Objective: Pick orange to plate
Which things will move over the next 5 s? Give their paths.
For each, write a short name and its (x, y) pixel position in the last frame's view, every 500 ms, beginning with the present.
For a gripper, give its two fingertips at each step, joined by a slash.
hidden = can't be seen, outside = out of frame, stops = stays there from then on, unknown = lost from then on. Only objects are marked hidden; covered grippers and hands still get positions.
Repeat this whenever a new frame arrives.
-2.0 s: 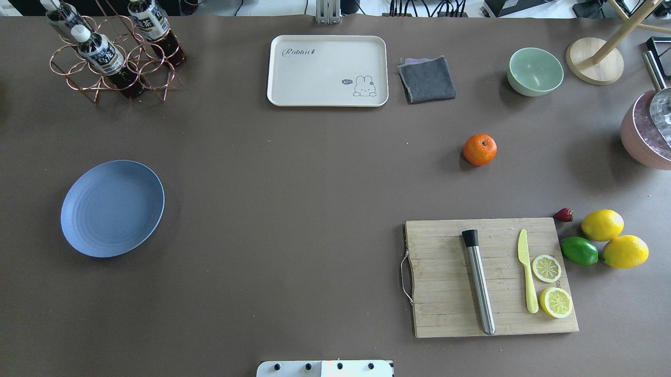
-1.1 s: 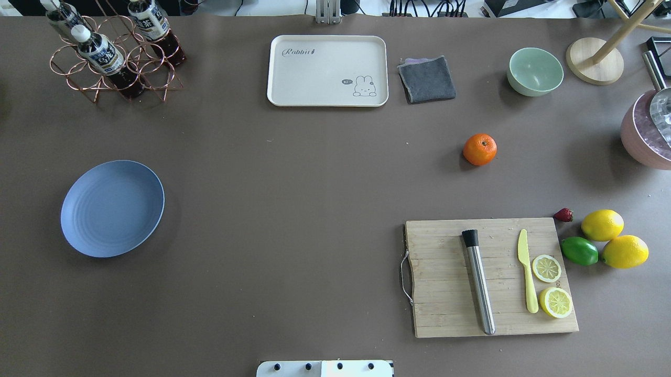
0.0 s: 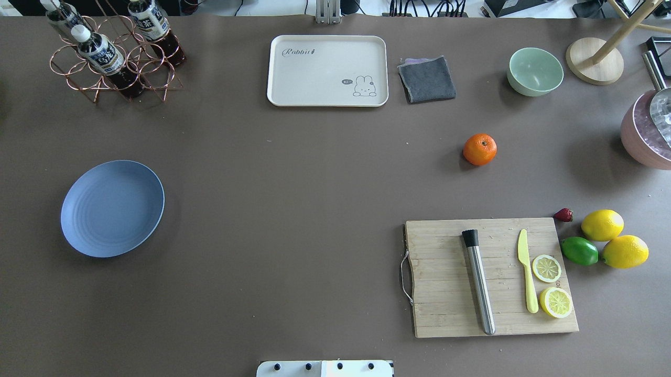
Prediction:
blue plate: (113, 208) (113, 208) (113, 208) (113, 208) (115, 209) (134, 206) (214, 167) (308, 171) (320, 178) (326, 184) (331, 190)
robot's left gripper: outside outside (11, 179)/(43, 183) (52, 195)/(80, 197) (71, 202)/(81, 203) (86, 199)/(87, 199) (166, 167)/(167, 167) (261, 172)/(262, 172) (284, 186)/(285, 186) (266, 181)/(283, 179) (155, 130)/(190, 128)
robot's right gripper: outside (658, 127)/outside (597, 132)/(641, 127) (571, 137)/(612, 133) (570, 137)/(612, 133) (570, 137)/(611, 134) (569, 138)/(611, 134) (568, 140)/(610, 136) (564, 142)/(605, 138) (551, 136)/(592, 133) (518, 124)/(557, 124)

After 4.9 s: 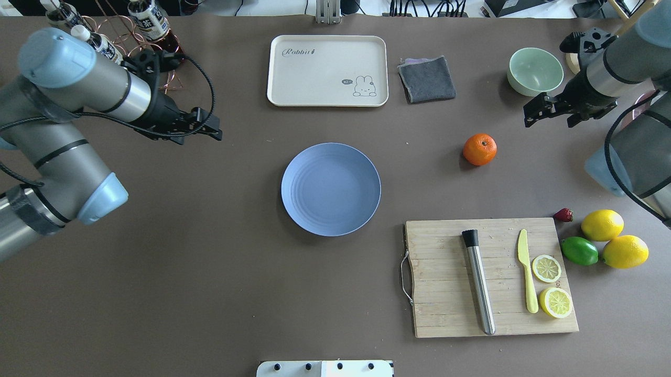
orange: (479, 150) (479, 150) (479, 150) (479, 150) (464, 149) (405, 151) (361, 161) (342, 174) (330, 182) stops
robot's left gripper: (184, 140)/(218, 137) (59, 120)/(92, 124) (41, 124)/(74, 129) (39, 125)/(72, 130) (38, 127)/(71, 132) (38, 127)/(70, 132) (37, 128)/(70, 133) (37, 128)/(70, 133) (28, 137)/(61, 141) outside outside
robot's right gripper: (527, 124)/(566, 124) (494, 131)/(532, 130) (469, 139)/(505, 139) (462, 151)/(497, 150) (453, 156)/(481, 156) (388, 149)/(418, 153) (330, 168)/(359, 175) (317, 183)/(346, 190) (313, 176)/(350, 184) (332, 145)/(372, 153) (411, 114)/(452, 116)

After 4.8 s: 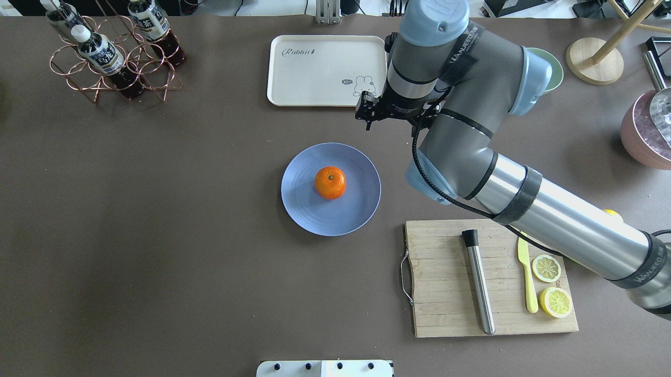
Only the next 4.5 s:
robot's right gripper: (369, 128)/(411, 133) (465, 101)/(507, 99) (603, 115)/(645, 105) outside outside outside outside outside outside outside

